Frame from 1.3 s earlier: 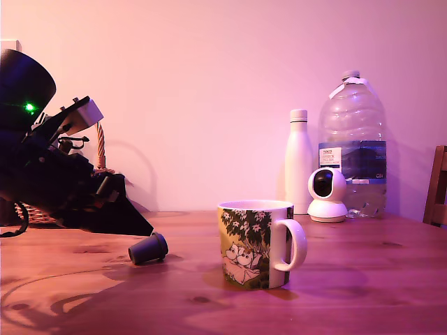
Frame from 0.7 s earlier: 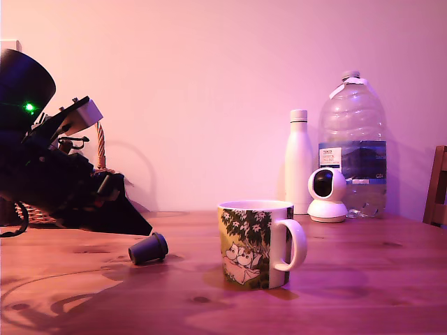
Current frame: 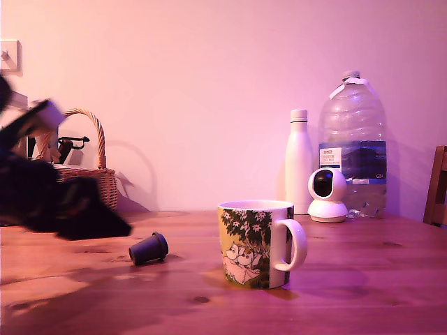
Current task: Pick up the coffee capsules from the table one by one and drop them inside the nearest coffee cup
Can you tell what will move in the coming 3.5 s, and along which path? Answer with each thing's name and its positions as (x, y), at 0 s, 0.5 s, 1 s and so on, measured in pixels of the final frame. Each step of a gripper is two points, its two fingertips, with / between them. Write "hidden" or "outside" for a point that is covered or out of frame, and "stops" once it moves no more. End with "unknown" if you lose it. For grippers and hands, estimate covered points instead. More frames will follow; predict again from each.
dark coffee capsule: (149, 249) (149, 249) (149, 249) (149, 249) (149, 249) (148, 248) (149, 212) (149, 184)
gripper: (105, 227)/(128, 228) (103, 222)/(124, 222) (127, 243)/(148, 246) (141, 247)/(161, 251) (146, 253)/(162, 255) (150, 254)/(159, 255) (144, 234)/(153, 233) (157, 178)/(165, 174)

